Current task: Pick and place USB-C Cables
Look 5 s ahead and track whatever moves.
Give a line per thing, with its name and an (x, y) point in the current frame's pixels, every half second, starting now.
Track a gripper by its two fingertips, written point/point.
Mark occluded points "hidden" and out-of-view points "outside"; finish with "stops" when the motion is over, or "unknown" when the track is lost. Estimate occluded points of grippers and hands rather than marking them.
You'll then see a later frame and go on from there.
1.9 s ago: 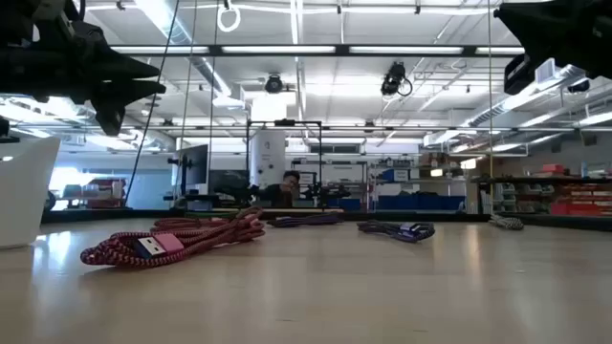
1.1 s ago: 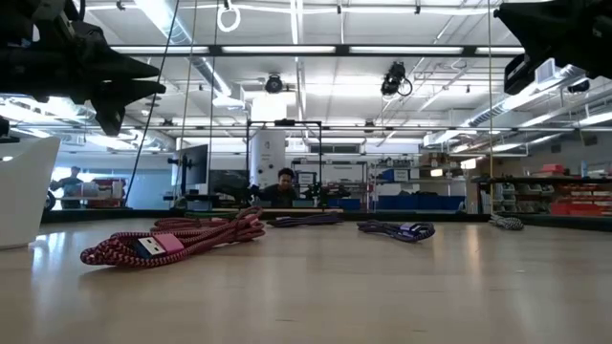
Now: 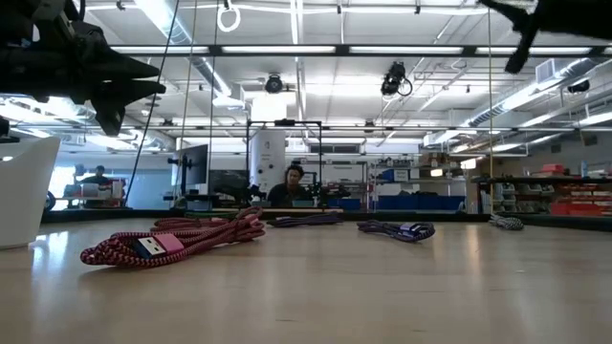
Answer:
purple braided cable: (396, 230) (396, 230) (396, 230) (396, 230) (360, 180) (296, 66) (264, 9) (256, 5) hidden hidden hidden
robot's left gripper: (162, 86)/(158, 74) (162, 86)/(158, 74) (162, 86)/(158, 74) (162, 86)/(158, 74) (162, 77)/(158, 63) (160, 25)/(154, 9) outside outside outside outside outside
robot's right gripper: outside/(473, 0) outside (335, 111)/(345, 122) (376, 222)/(401, 226) (369, 213)/(371, 214) (256, 14)/(257, 17) outside outside outside (311, 64)/(316, 77) (321, 85)/(325, 95)

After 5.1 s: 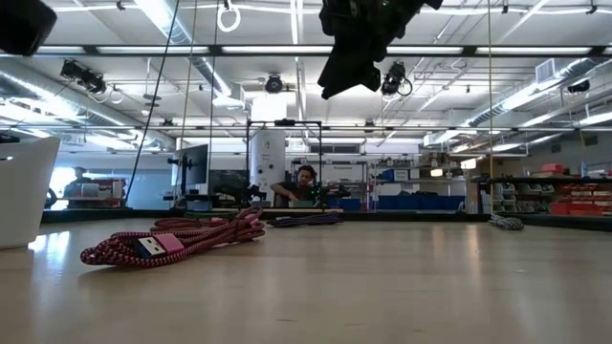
robot's right gripper: (321, 84)/(325, 95) (334, 90)/(337, 100) (415, 39)/(413, 56) outside outside outside outside outside outside outside outside

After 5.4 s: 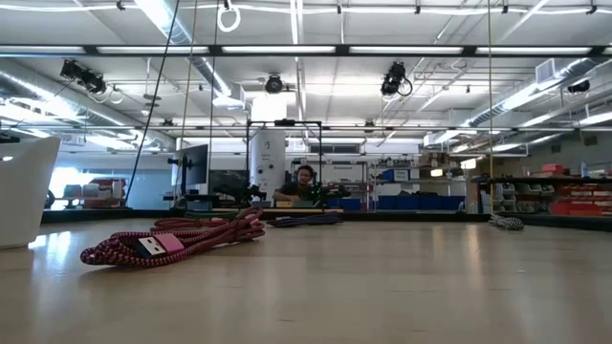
white plastic bin: (23, 192) (23, 192) (23, 192) (23, 192) (36, 195) stops
robot's right gripper: outside outside outside outside outside outside (570, 56)/(576, 61) outside outside outside outside

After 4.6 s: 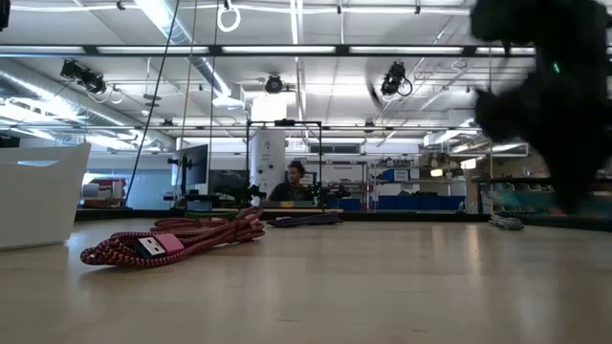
teal braided cable: (557, 203) hidden hidden hidden hidden hidden hidden (27, 139) hidden hidden hidden
robot's right gripper: (583, 213)/(584, 214) outside outside outside outside outside (347, 2)/(351, 22) (363, 39)/(370, 56) (363, 40)/(369, 56) (365, 45)/(372, 62) (453, 136)/(464, 142)

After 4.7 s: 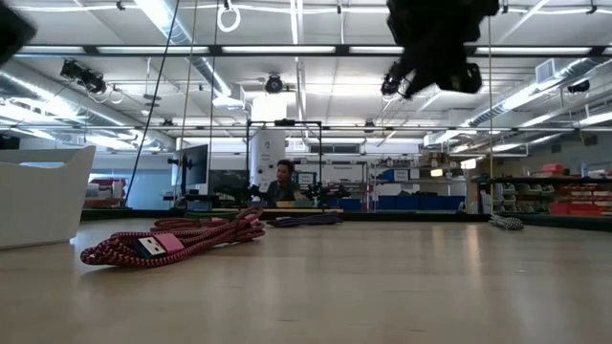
black-and-white braided cable: (507, 223) (507, 223) (507, 223) hidden hidden hidden hidden hidden hidden (23, 94) hidden
robot's left gripper: outside outside outside outside outside outside outside outside outside (18, 89)/(21, 86) outside
robot's right gripper: (397, 80)/(405, 95) (456, 146)/(471, 152) (479, 194)/(508, 192) (508, 231)/(527, 231) (455, 195)/(457, 196) outside outside outside outside outside outside

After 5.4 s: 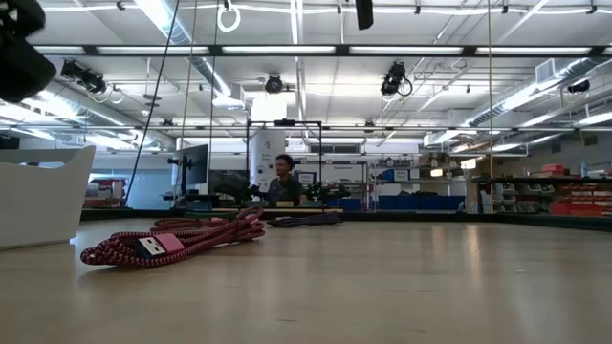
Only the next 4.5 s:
dark purple braided cable: (305, 220) (305, 220) (305, 220) (308, 220) (329, 220) (353, 174) (289, 6) hidden hidden hidden
robot's right gripper: outside (331, 31)/(332, 32) (302, 136)/(305, 141) (306, 209)/(308, 208) (347, 230)/(344, 230) (365, 204)/(365, 205) outside outside outside outside

